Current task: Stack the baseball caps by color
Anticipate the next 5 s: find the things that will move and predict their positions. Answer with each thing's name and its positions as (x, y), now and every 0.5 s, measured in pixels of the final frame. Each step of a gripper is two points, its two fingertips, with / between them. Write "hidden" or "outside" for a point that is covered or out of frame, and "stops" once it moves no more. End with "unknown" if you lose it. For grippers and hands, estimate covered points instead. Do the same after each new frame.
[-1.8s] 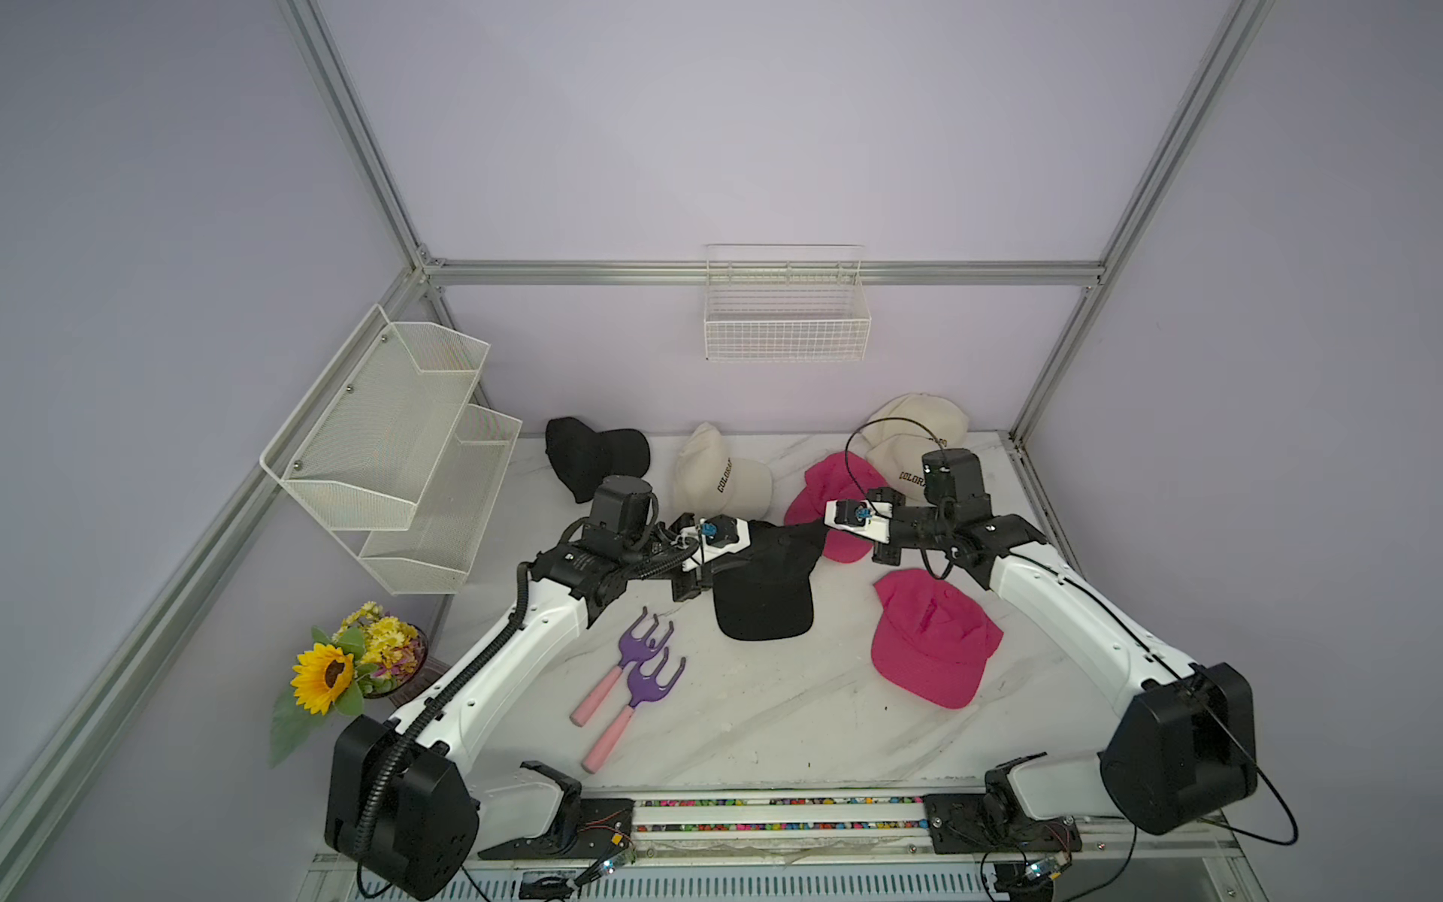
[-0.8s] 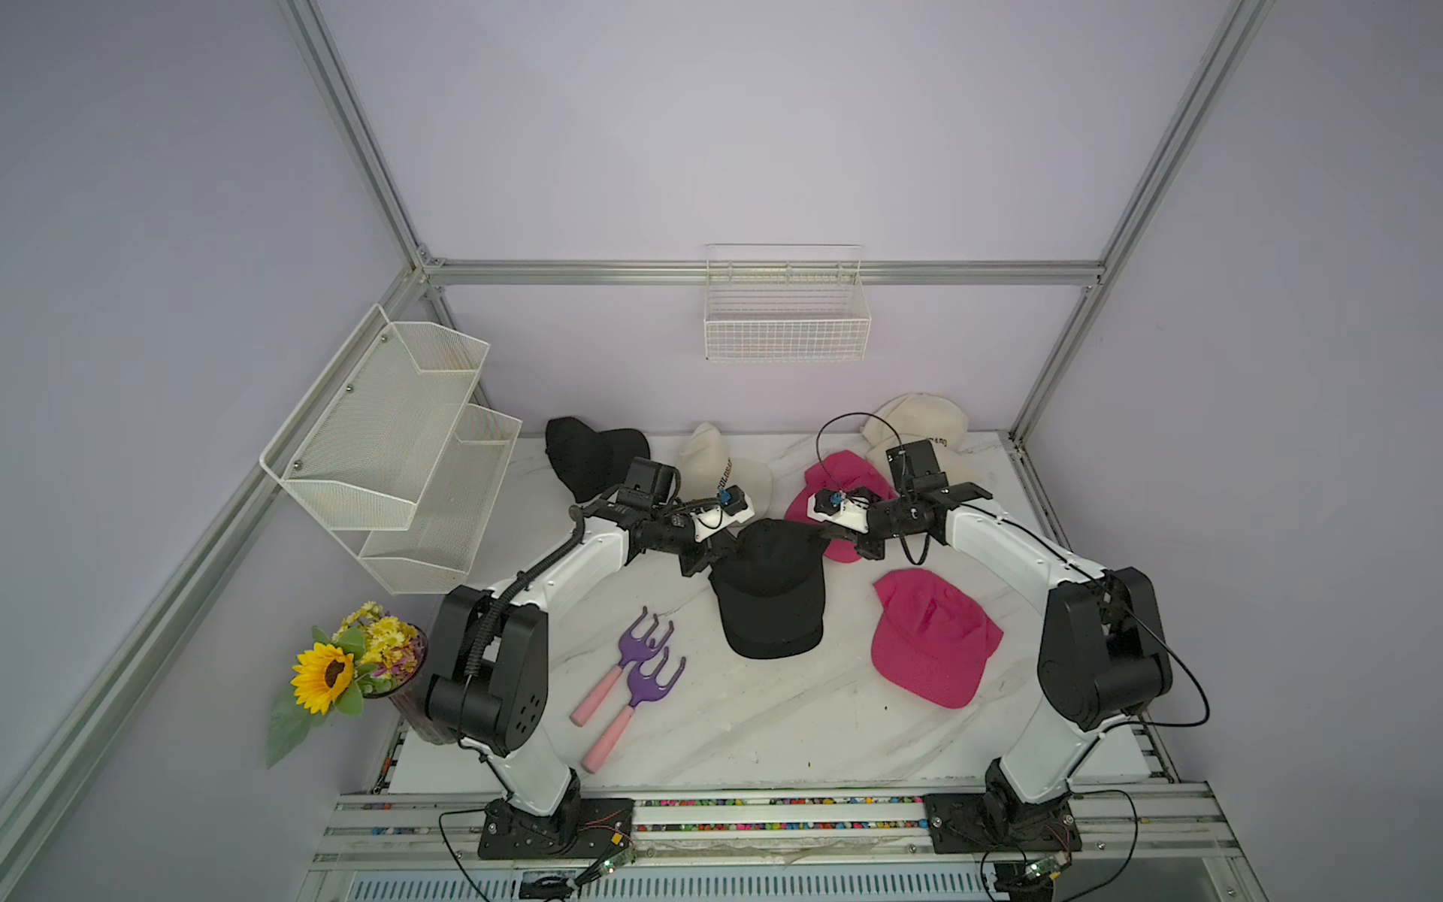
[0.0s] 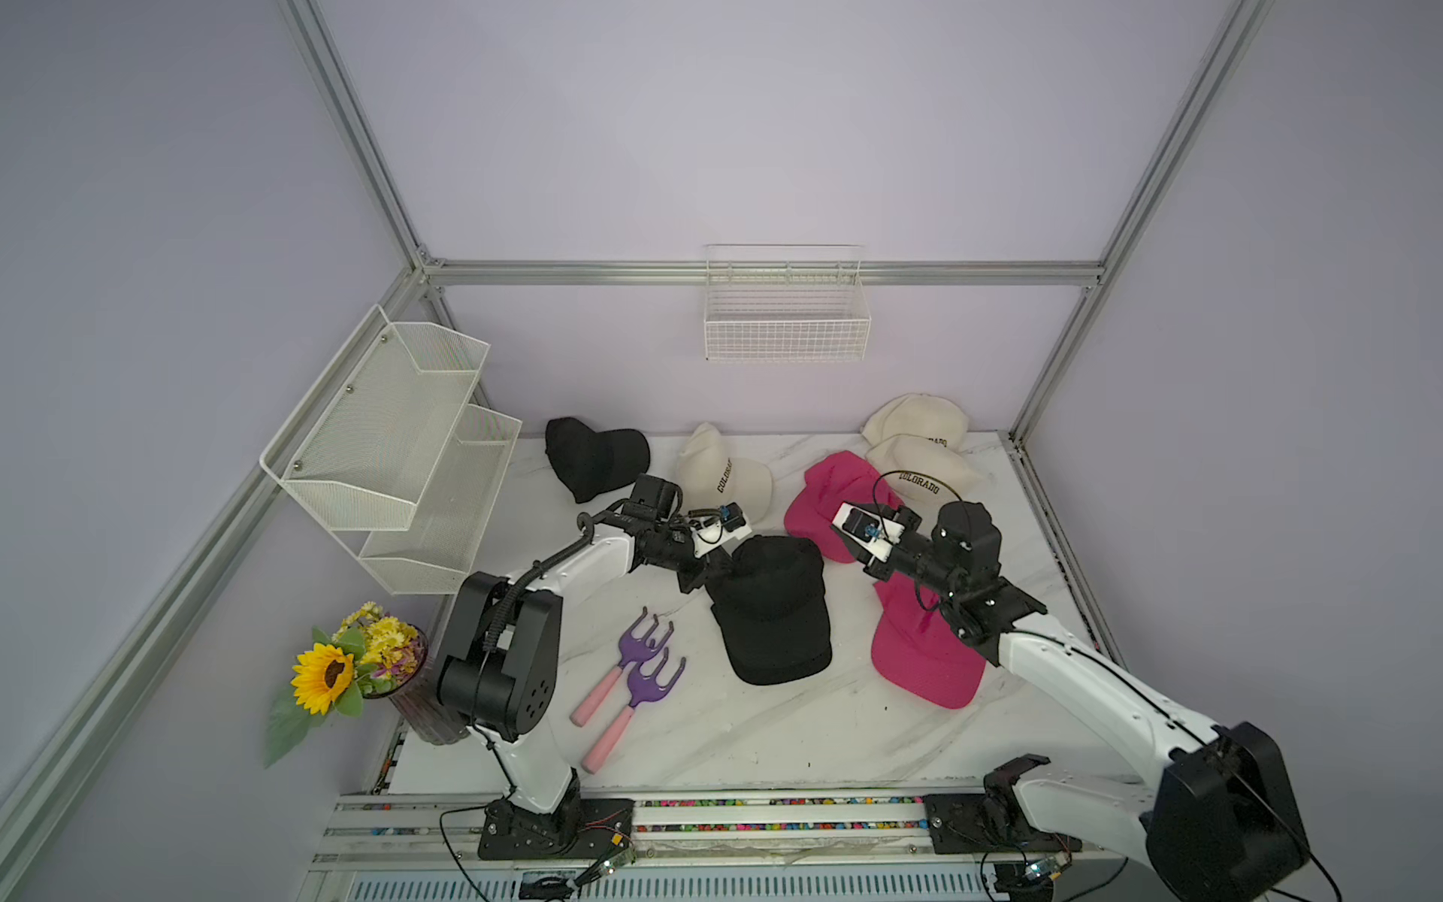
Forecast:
black baseball cap: (769, 607) (769, 607) (769, 602) (769, 593) (769, 591) (769, 589) (770, 590) (769, 593) (760, 583) (751, 573) (757, 563)
robot's left gripper: (737, 567)/(738, 571) (737, 566)/(738, 570) (737, 564)/(739, 568) (741, 548)/(741, 552) (741, 547)/(742, 551) (742, 551)/(742, 555) (742, 552)/(743, 555) (752, 541)/(752, 544) (747, 565)/(748, 574) (716, 501)/(745, 541) (652, 488)/(707, 494)
robot's right gripper: (832, 527)/(845, 504) (771, 654)/(773, 627) (781, 678)/(780, 653) (764, 643)/(766, 628) (768, 616)/(771, 599) (781, 649)/(782, 626) (786, 616)/(786, 614) (794, 613)/(794, 610) (783, 648)/(783, 645) (758, 630)/(758, 627) (771, 590)/(772, 587)

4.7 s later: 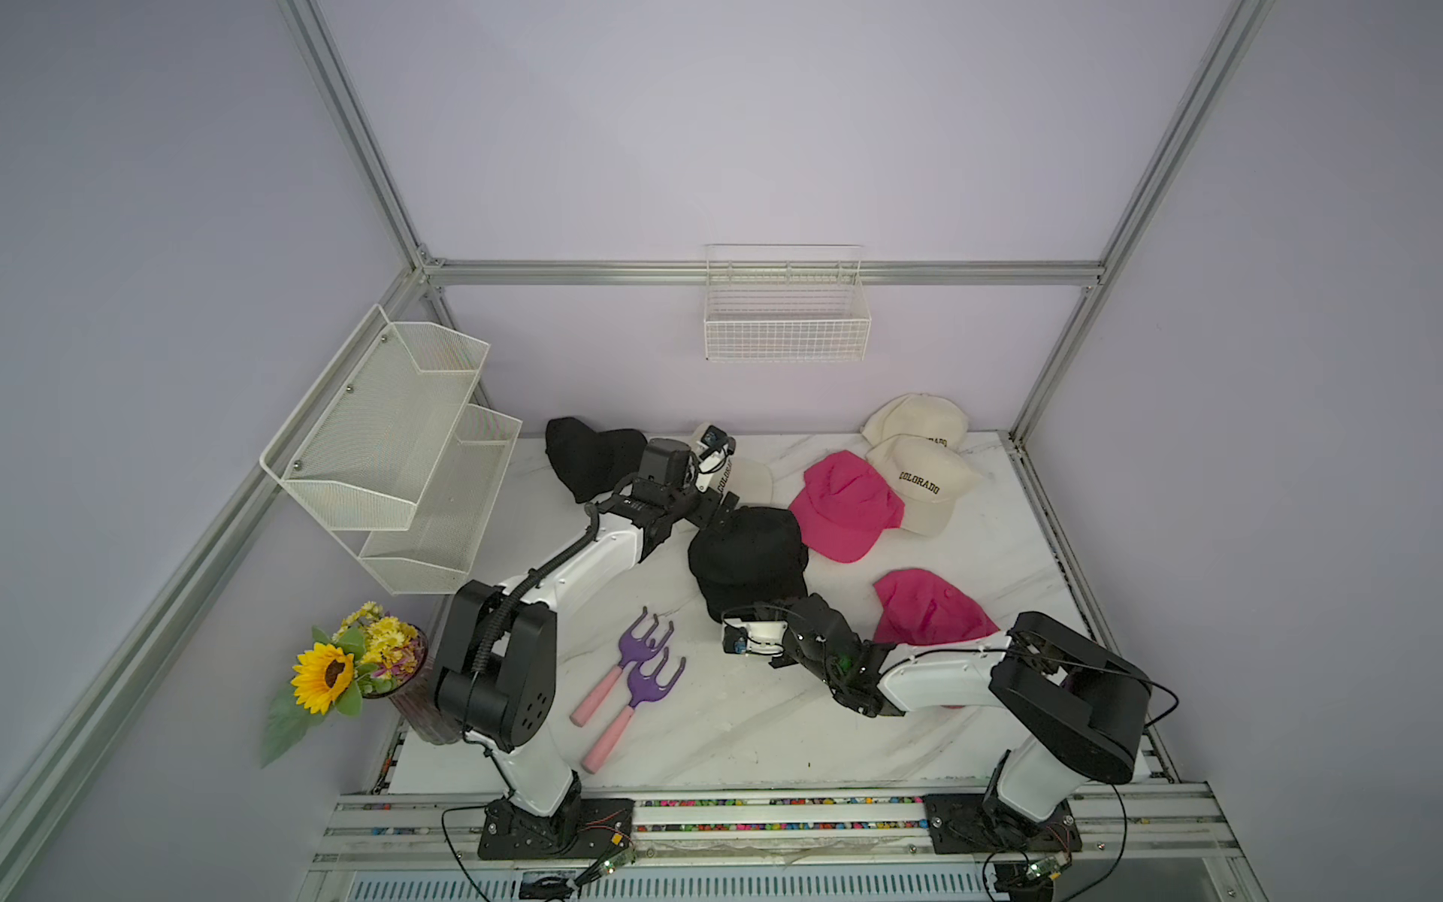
robot's left gripper: (690, 470)/(735, 499) (643, 503)/(699, 504) (638, 497)/(694, 495) (643, 519)/(698, 514) (675, 560)/(723, 552) (693, 588)/(738, 583) (701, 606)/(747, 603) (701, 616)/(747, 610) (702, 615)/(748, 609) (697, 590)/(741, 585) (711, 567)/(750, 571)
robot's right gripper: (758, 609)/(758, 606) (777, 586)/(778, 583) (763, 637)/(763, 633) (747, 664)/(761, 609) (765, 531)/(812, 506) (775, 493)/(809, 487) (762, 532)/(786, 519) (776, 515)/(777, 514) (795, 537)/(796, 537) (811, 523)/(844, 518) (811, 569)/(838, 564)

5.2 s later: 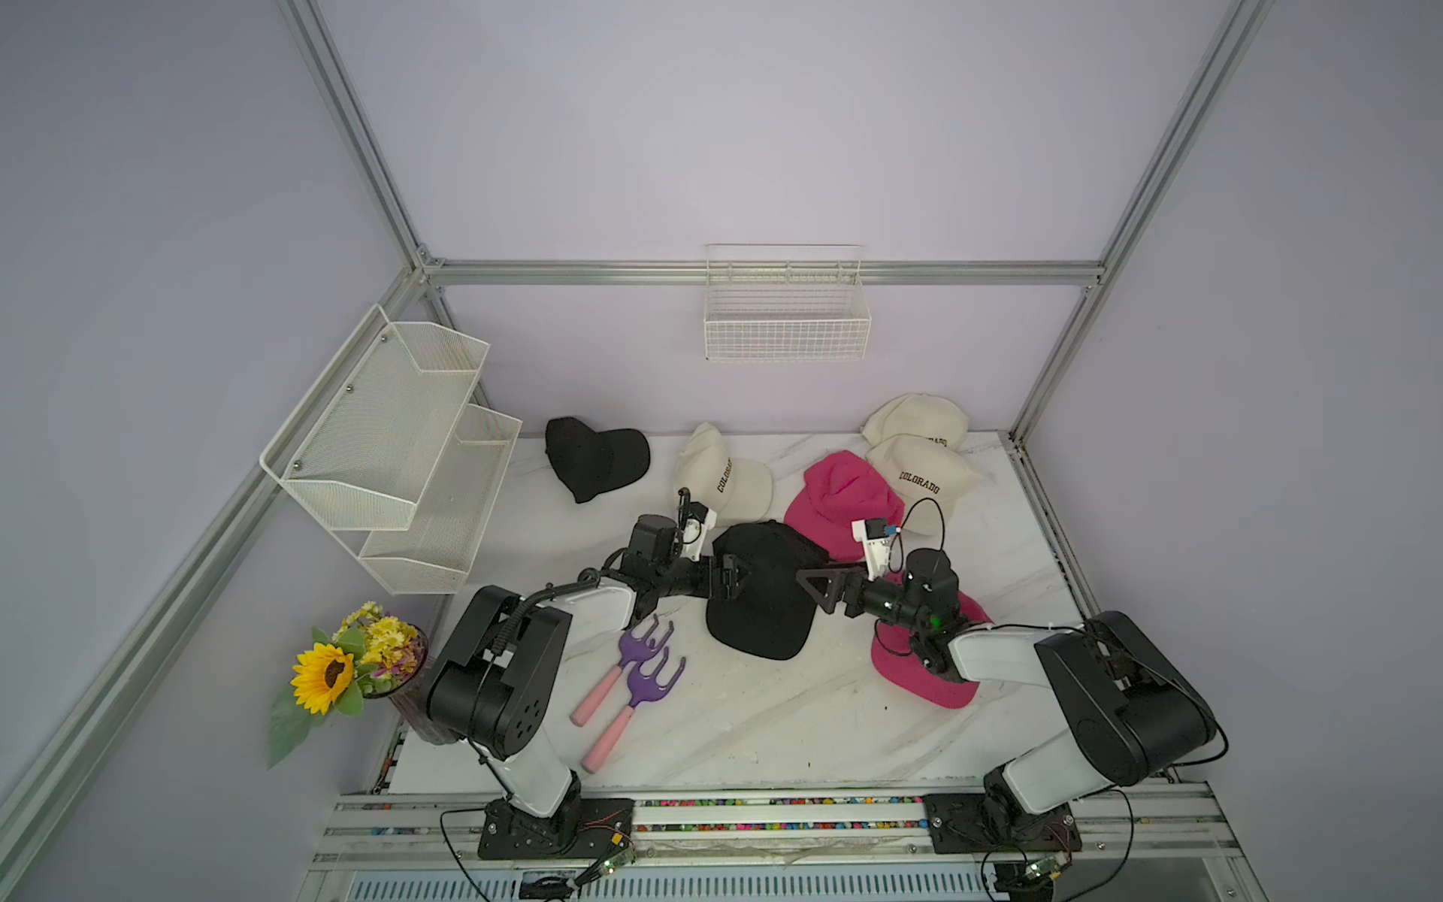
black baseball cap: (764, 589) (768, 590) (767, 579) (765, 564) stops
black baseball cap: (595, 458) (595, 458) (595, 458) (595, 458) (595, 458) (595, 458) (595, 457) (591, 456) (588, 454) (573, 444) (716, 440)
robot's left gripper: (717, 569)/(755, 573) (729, 566)/(767, 569) (725, 571)/(764, 572) (723, 561)/(763, 562) (698, 553)/(743, 551) (689, 555)/(736, 551) (610, 519)/(658, 499) (561, 482)/(606, 460) (578, 478)/(595, 470) (597, 454)/(599, 454) (698, 474)/(700, 476)
robot's right gripper: (799, 576)/(823, 569) (790, 549)/(818, 547) (784, 574)/(792, 573) (790, 559)/(792, 559) (799, 534)/(801, 534) (793, 543)/(794, 542) (789, 513)/(828, 504) (808, 493)/(847, 495) (810, 489)/(849, 492) (821, 480)/(860, 483) (848, 465)/(895, 457)

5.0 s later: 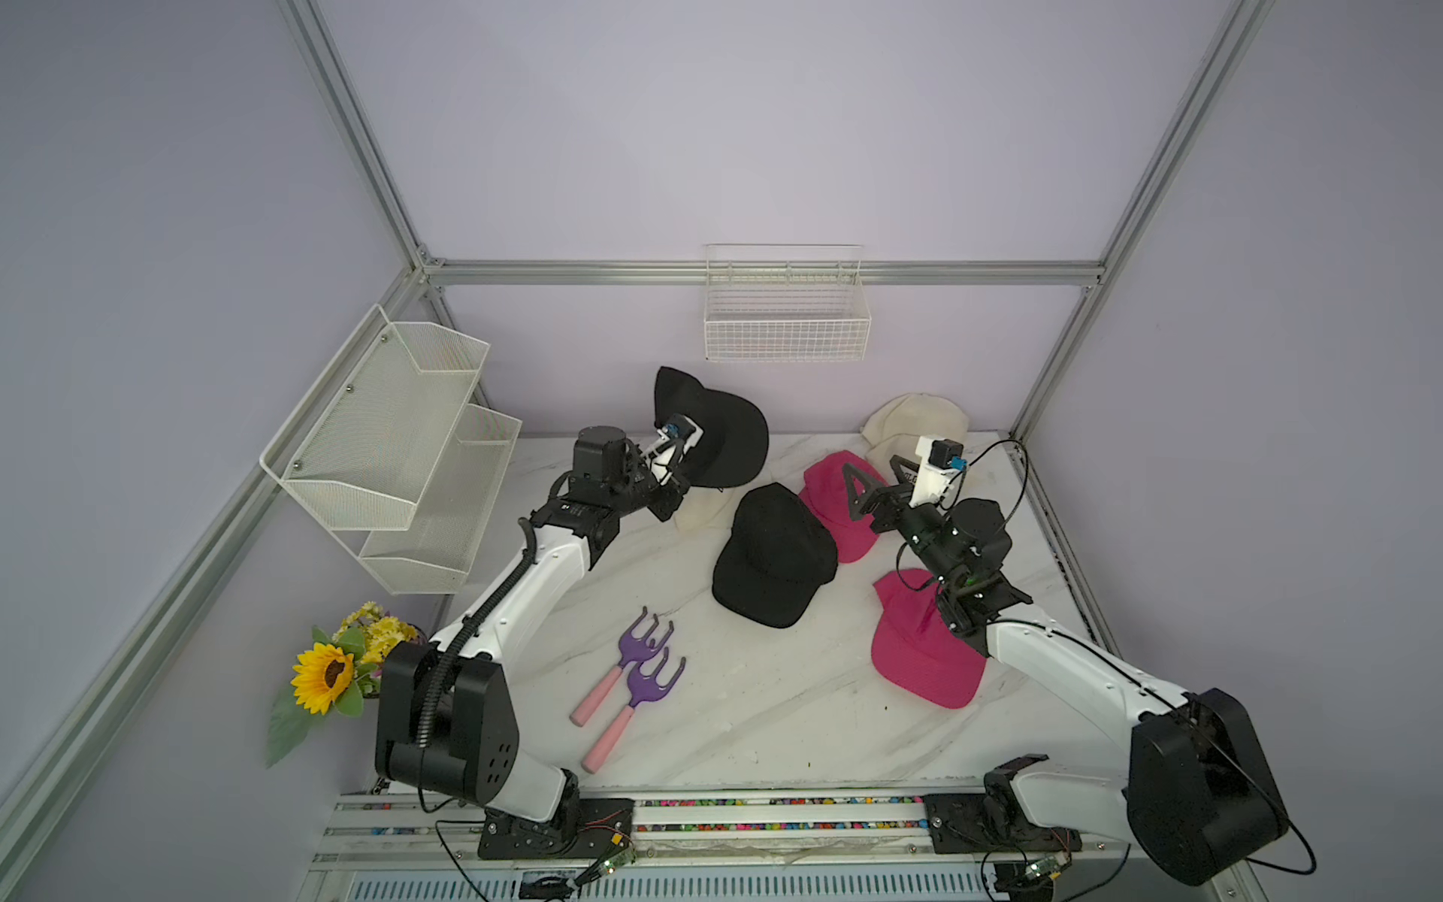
black baseball cap: (710, 431) (789, 571) (785, 575) (785, 583) (784, 576) (776, 562) (763, 535) (765, 534) (762, 547) stops
robot's left gripper: (692, 466)/(694, 467) (748, 575)/(748, 578) (746, 575)/(745, 577) (743, 574)/(742, 576) (747, 572)/(746, 574) (755, 547)/(747, 574) (709, 482)/(754, 519) (654, 532)/(706, 519) (690, 576)/(730, 552) (702, 612)/(735, 581) (712, 606)/(742, 574)
robot's right gripper: (847, 465)/(893, 459) (822, 488)/(865, 446) (798, 562)/(816, 508) (795, 567)/(805, 511) (796, 587)/(803, 535) (795, 571)/(796, 568) (780, 538)/(781, 536) (780, 527)/(782, 526) (774, 541)/(776, 539) stops

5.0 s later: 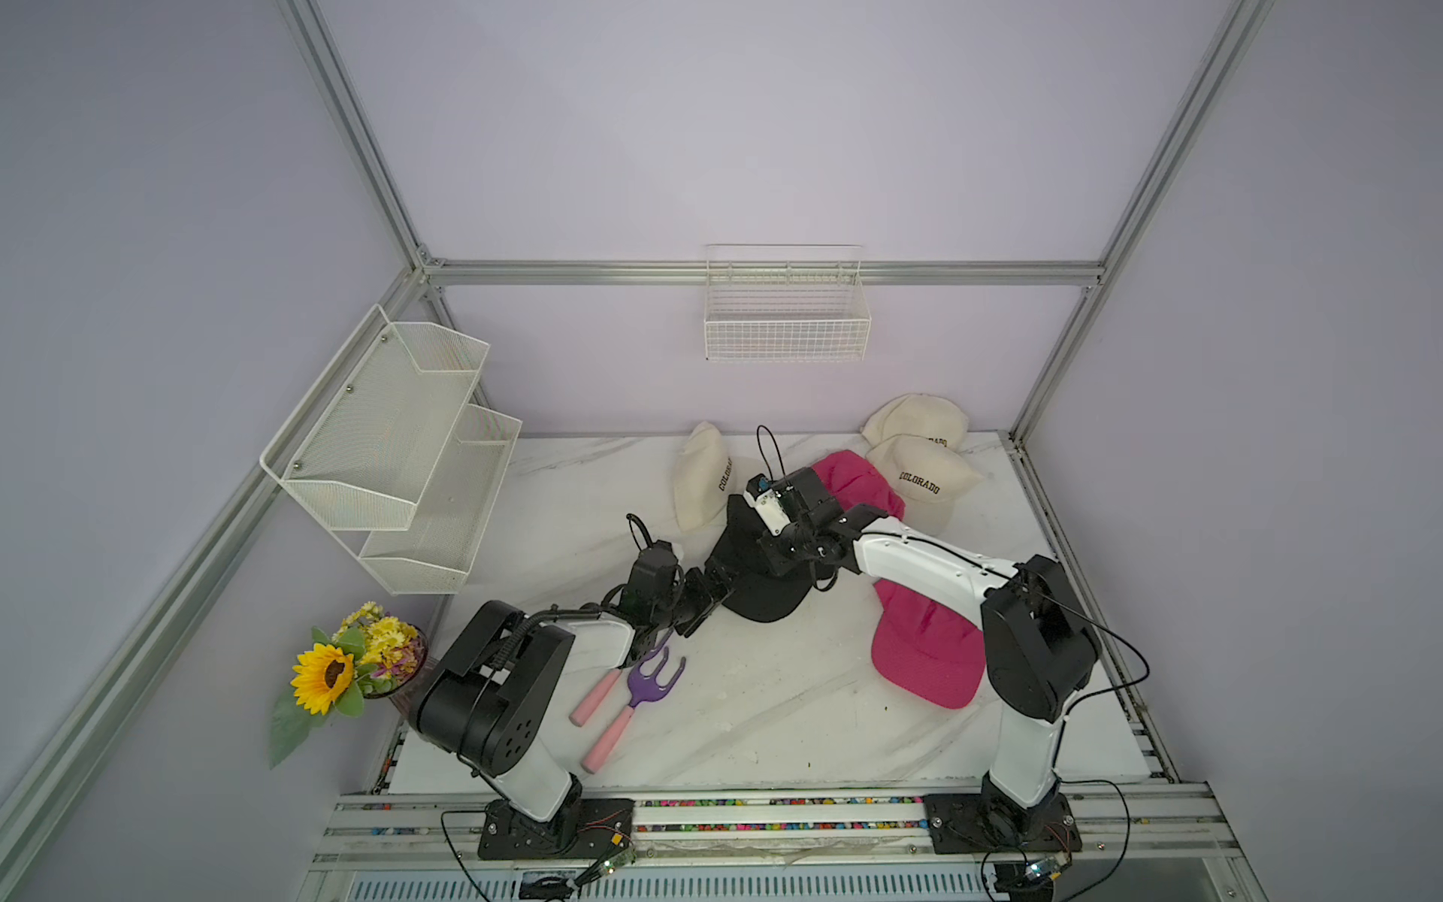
black baseball cap: (762, 557) (764, 553) (774, 548) (777, 545) (782, 541) (763, 548) (743, 554) (735, 557) (735, 557) (723, 538) (703, 506)
black baseball cap: (758, 552) (758, 548) (772, 539) (774, 539) (780, 537) (761, 542) (743, 548) (735, 550) (735, 552) (723, 533) (703, 501)
beige Colorado cap: (717, 476) (715, 474) (715, 474) (715, 474) (715, 474) (717, 473) (718, 472) (719, 471) (712, 474) (741, 461) (795, 436)
pink baseball cap: (843, 505) (843, 505) (843, 505) (843, 505) (843, 505) (835, 511) (826, 516) (824, 515) (825, 512) (845, 521) (877, 535)
robot's left gripper: (712, 606)/(742, 575) (731, 595)/(758, 564) (737, 589)/(758, 566) (738, 588)/(756, 569) (740, 587)/(759, 566) (757, 559)/(759, 556) (713, 586)/(716, 582) (713, 592)/(715, 588) (713, 593)/(715, 589) (709, 594)/(711, 590) (694, 563)/(696, 558)
robot's right gripper: (768, 545)/(770, 543) (762, 536)/(790, 521) (797, 501)/(828, 490) (807, 507)/(809, 507) (819, 514)/(820, 514) (825, 510)/(826, 510) (807, 452)/(828, 450) (692, 440)/(720, 429) (706, 468)/(711, 466) (783, 471)/(785, 471) (859, 463)/(861, 463)

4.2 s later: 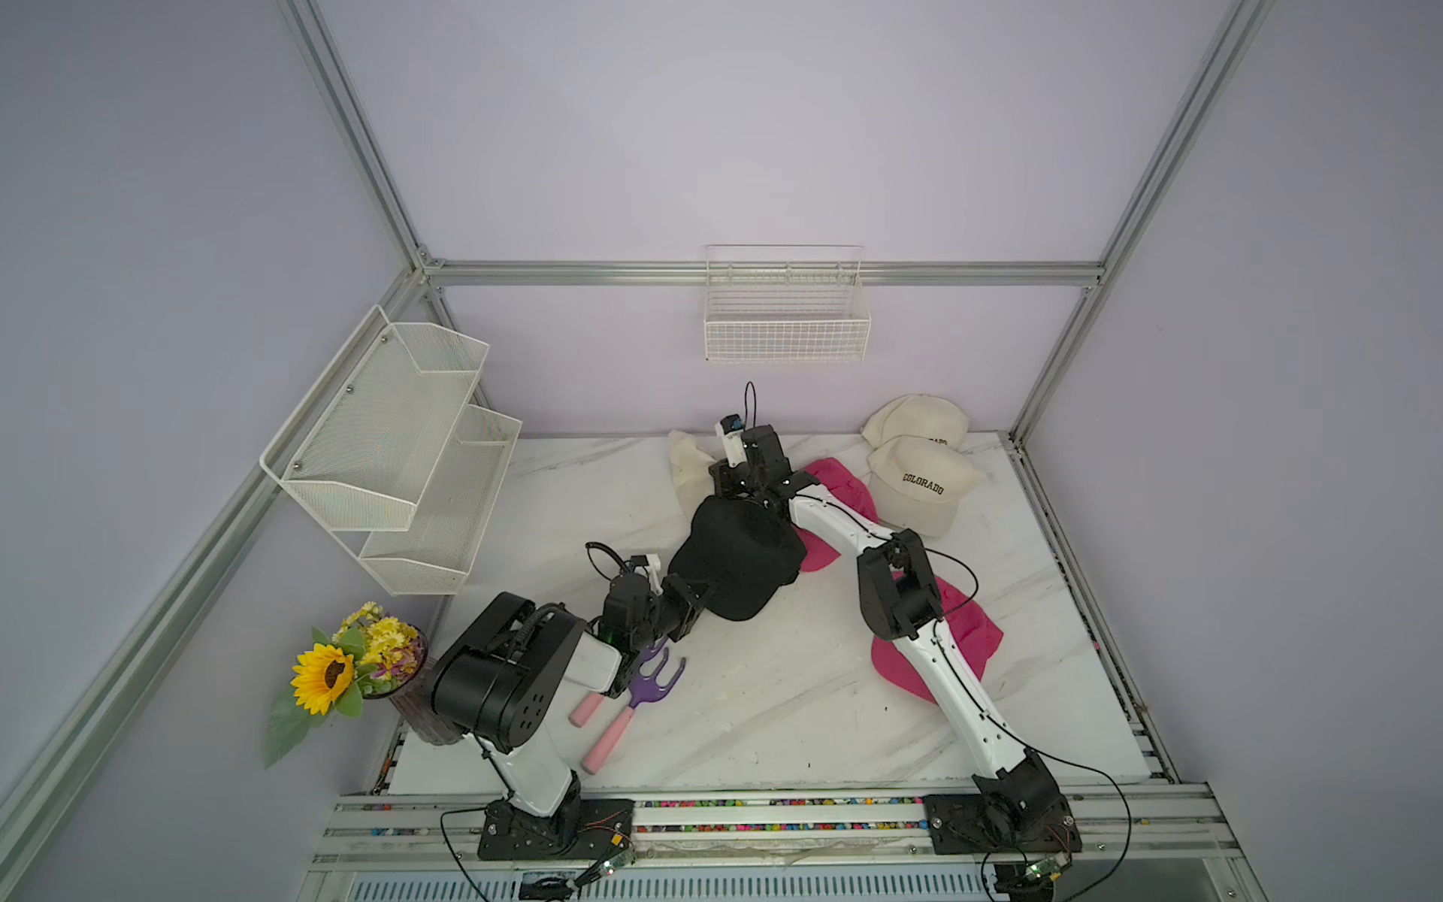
black baseball cap: (735, 557) (715, 525) (695, 493) (678, 471) (666, 464) stops
black baseball cap: (735, 552) (715, 520) (695, 488) (678, 466) (666, 459) stops
beige Colorado cap: (708, 476) (763, 451) (817, 426) (835, 422) (797, 452) (764, 488) (762, 524) stops
pink baseball cap: (825, 512) (857, 527) (889, 541) (909, 549) stops
pink baseball cap: (933, 638) (945, 652) (956, 666) stops
beige Colorado cap: (924, 483) (942, 484) (959, 486) stops
robot's left gripper: (712, 593)/(715, 589) (703, 592)/(705, 588) (691, 538)/(693, 534) (668, 491)/(669, 487) (650, 527)/(663, 487) (655, 567)/(674, 527) (664, 544)/(698, 515) (703, 578)/(746, 558) (726, 594)/(768, 576) (726, 582)/(765, 562) (711, 563)/(749, 543)
robot's right gripper: (711, 468)/(713, 468) (852, 470)/(854, 470) (854, 433)/(856, 433) (862, 417)/(864, 418) (822, 432)/(824, 433) (792, 490)/(794, 492) (780, 470)/(817, 497) (807, 456)/(846, 461) (797, 478)/(827, 479) (790, 529)/(816, 535) (762, 525)/(795, 529)

